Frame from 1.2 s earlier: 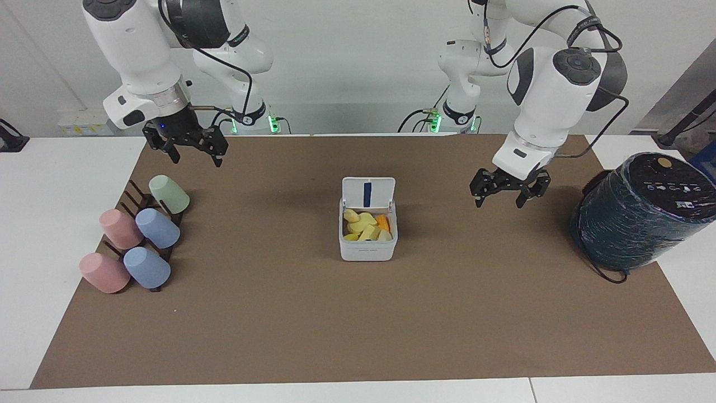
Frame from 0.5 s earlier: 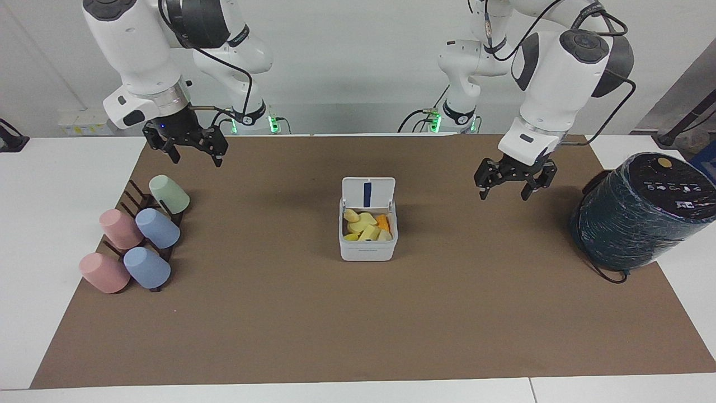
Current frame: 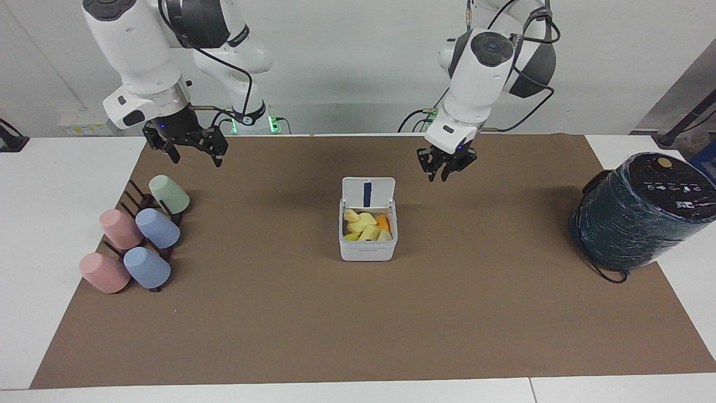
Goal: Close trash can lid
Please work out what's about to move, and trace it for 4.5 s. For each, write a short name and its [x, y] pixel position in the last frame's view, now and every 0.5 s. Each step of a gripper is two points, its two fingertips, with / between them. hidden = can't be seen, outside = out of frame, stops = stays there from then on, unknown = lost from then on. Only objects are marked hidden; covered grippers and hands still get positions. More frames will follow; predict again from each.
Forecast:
white trash can lid: [368, 193] [368, 193] [368, 197] [368, 205] [368, 212] [368, 218] stops
right gripper: [431, 181]/[444, 180] [401, 167]/[405, 167] [386, 179]/[389, 179] [376, 203]/[379, 203] [376, 218]/[379, 219] [375, 227]/[378, 228] [374, 231]/[377, 233] [383, 233]/[386, 234] [423, 226]/[427, 228] [468, 216]/[471, 218]

